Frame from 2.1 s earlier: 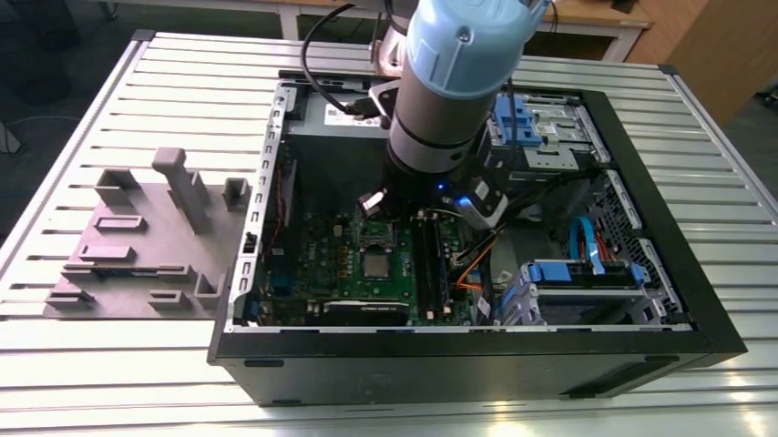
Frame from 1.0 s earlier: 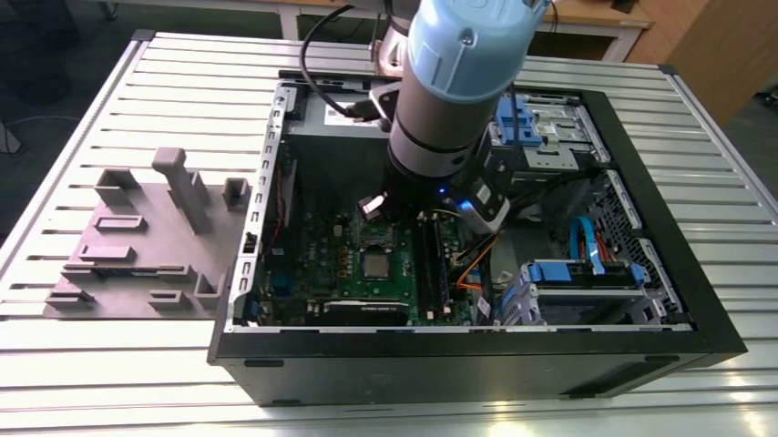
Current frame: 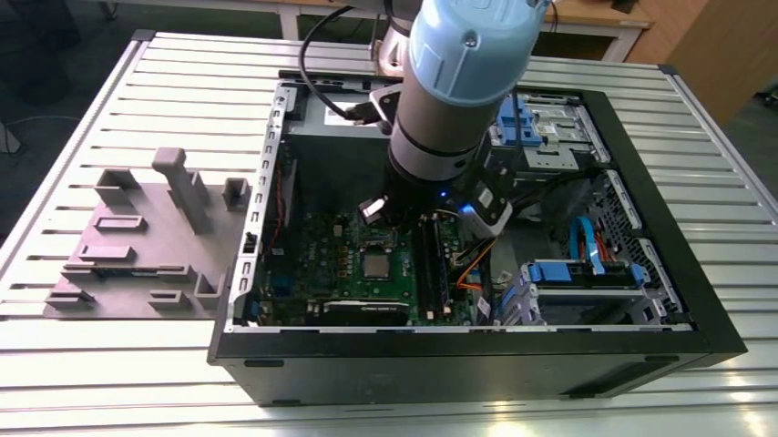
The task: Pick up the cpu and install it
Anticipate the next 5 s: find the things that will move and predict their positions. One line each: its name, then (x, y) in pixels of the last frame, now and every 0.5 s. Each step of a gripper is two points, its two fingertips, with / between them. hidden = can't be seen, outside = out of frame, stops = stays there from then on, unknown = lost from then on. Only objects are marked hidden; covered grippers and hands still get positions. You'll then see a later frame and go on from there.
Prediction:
metal CPU socket cover: (377, 233) (377, 234) (377, 234) (377, 235) (377, 236) (377, 238) (377, 240) (377, 241) (377, 242) (377, 248) (376, 254)
gripper: (405, 232)/(405, 232) (406, 234)/(405, 234) (406, 236)/(406, 236) (406, 238)/(406, 238) (407, 240)/(406, 240) stops

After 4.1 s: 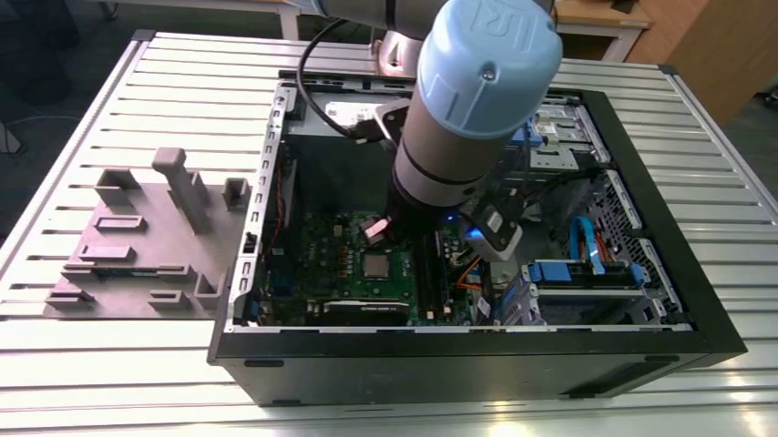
metal CPU socket cover: (377, 243) (377, 249) (376, 255) (376, 261) stops

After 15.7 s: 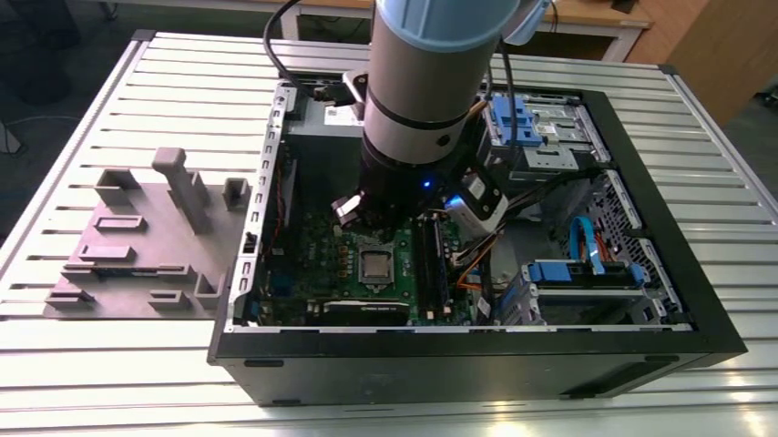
gripper: (389, 240)/(389, 241) (389, 239)/(389, 239) (390, 238)/(390, 238) (391, 235)/(391, 235) (393, 230)/(392, 230) (393, 229)/(393, 229) (393, 227)/(393, 227) stops

